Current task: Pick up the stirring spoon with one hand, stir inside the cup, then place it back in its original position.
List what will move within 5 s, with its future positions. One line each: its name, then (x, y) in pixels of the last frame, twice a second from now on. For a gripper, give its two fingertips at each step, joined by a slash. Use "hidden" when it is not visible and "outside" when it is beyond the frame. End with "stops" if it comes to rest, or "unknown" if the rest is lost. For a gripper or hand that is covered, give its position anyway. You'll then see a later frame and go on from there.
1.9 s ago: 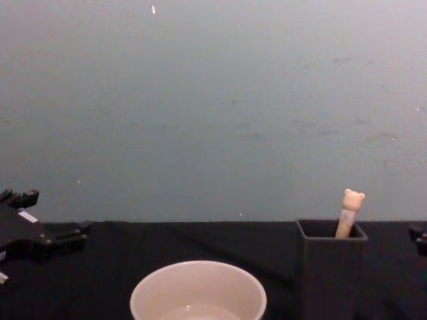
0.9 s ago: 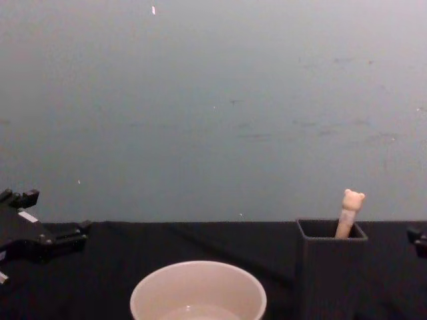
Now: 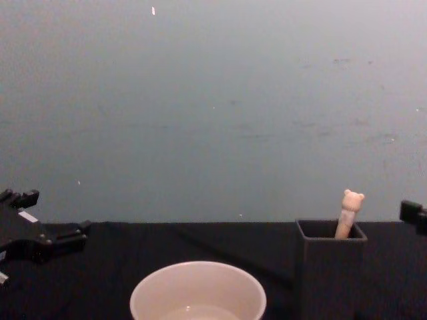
spoon with bear handle: (333, 264) (333, 264) (333, 264) (333, 264) (333, 264) (333, 264) (335, 263) (337, 263) (338, 254) (342, 217) (348, 166)
robot's right gripper: (406, 210)/outside (358, 204)/(399, 191) (337, 208)/(376, 198) (330, 211)/(368, 201) (330, 211)/(369, 201) (335, 208)/(363, 201) (346, 206)/(356, 204) (346, 206)/(355, 204) (347, 203)/(356, 201) (354, 164)/(363, 163) (364, 109)/(373, 110)

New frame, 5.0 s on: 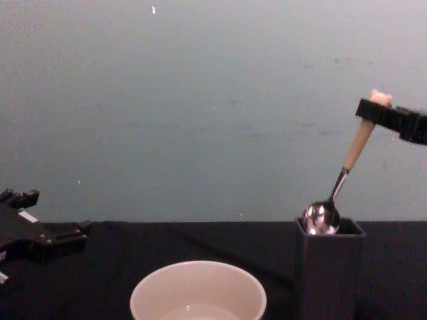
spoon with bear handle: (348, 166) (318, 136) (268, 158) (235, 212) (211, 253) (186, 275) (181, 261) (216, 261) (213, 285) (196, 276) (201, 263)
robot's right gripper: (364, 109)/(373, 110) (339, 73)/(347, 74) (283, 89)/(292, 91) (239, 150)/(248, 148) (213, 193)/(222, 188) (180, 215)/(190, 209) (172, 196)/(182, 192) (210, 194)/(219, 190) (214, 217)/(223, 212) (176, 215)/(186, 210) (197, 194)/(207, 190)

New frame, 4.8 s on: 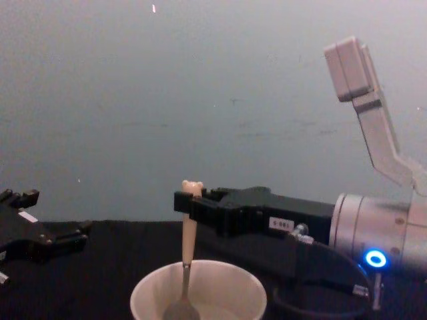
spoon with bear handle: (186, 265) (223, 259) (222, 281) (182, 278) (200, 260) (223, 267) (201, 283) (180, 271) (205, 250) (228, 221) (252, 189)
robot's right gripper: (182, 200)/(192, 196) (218, 196)/(227, 192) (218, 213)/(227, 208) (174, 213)/(185, 207) (192, 199)/(202, 195) (225, 203)/(234, 199) (194, 219)/(204, 214) (172, 208)/(183, 203) (202, 193)/(212, 190) (231, 164)/(241, 163) (261, 128)/(271, 130)

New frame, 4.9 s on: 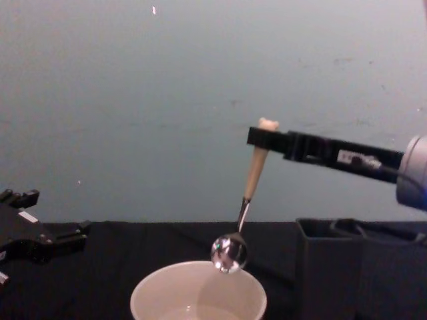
spoon with bear handle: (247, 197) (272, 155) (326, 139) (347, 157) (344, 204) (337, 234) (334, 250) (337, 254) (340, 258) stops
robot's right gripper: (256, 137)/(265, 138) (286, 94)/(296, 96) (343, 73)/(353, 75) (365, 91)/(375, 93) (352, 148)/(362, 148) (345, 179)/(354, 180) (340, 195)/(349, 195) (342, 196)/(352, 196) (341, 195)/(352, 195) (329, 195)/(359, 194) (324, 195)/(366, 194)

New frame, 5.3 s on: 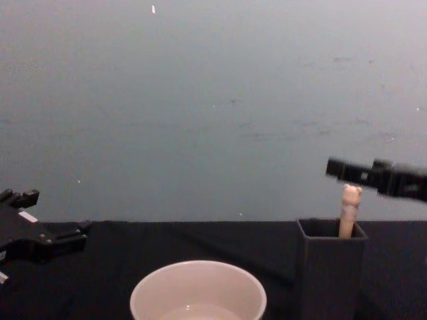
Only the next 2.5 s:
robot's right gripper: (333, 169)/(376, 169) (378, 156)/outside (385, 230)/outside (384, 228)/outside stops

